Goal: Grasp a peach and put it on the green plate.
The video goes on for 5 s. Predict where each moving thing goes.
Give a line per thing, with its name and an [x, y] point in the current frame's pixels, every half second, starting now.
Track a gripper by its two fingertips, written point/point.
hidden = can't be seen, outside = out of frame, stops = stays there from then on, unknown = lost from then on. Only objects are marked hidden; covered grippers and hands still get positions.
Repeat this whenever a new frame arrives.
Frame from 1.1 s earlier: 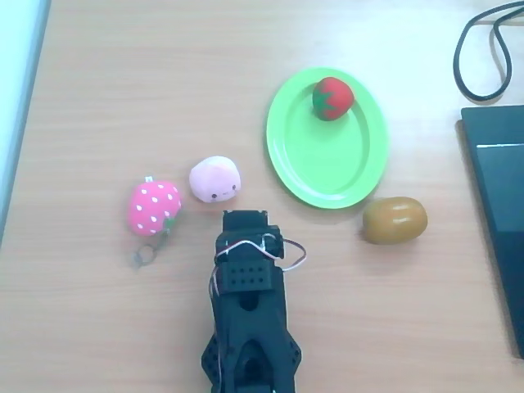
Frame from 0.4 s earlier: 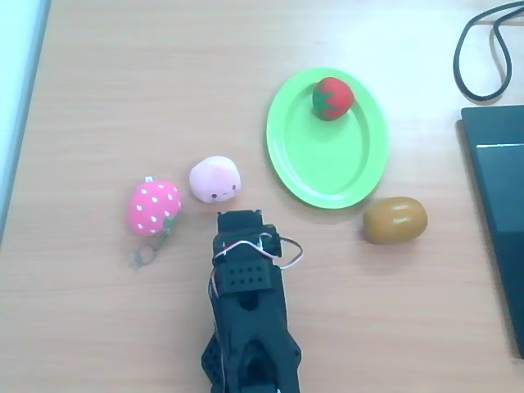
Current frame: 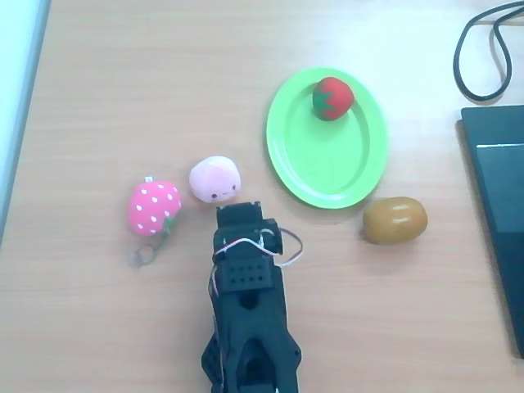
pale pink plush peach: [215, 179] [215, 179] [215, 179] [215, 179] [215, 179] [216, 180] [219, 182] [222, 181] [220, 151] [251, 115] [303, 131]
black robot gripper: [236, 221]/[241, 221] [231, 174]/[236, 176] [228, 141]/[234, 145] [216, 156]/[234, 168] [210, 167]/[238, 191] [211, 173]/[238, 201] [214, 174]/[238, 199] [217, 173]/[238, 195] [216, 144]/[237, 166] [244, 108]/[264, 127] [290, 124]/[306, 143]

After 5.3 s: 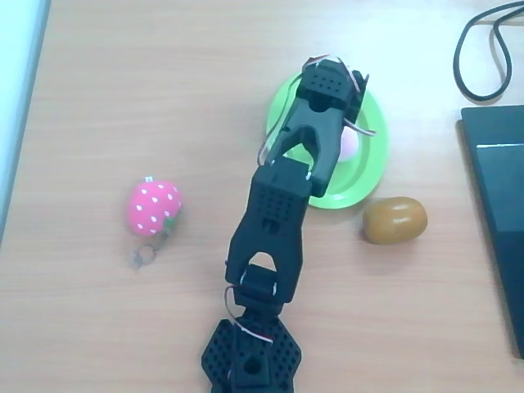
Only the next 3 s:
black robot gripper: [318, 133]/[332, 152] [306, 122]/[329, 144] [265, 54]/[281, 68] [236, 124]/[246, 131] [218, 163]/[224, 165] [223, 186]/[229, 187] [230, 229]/[236, 229]

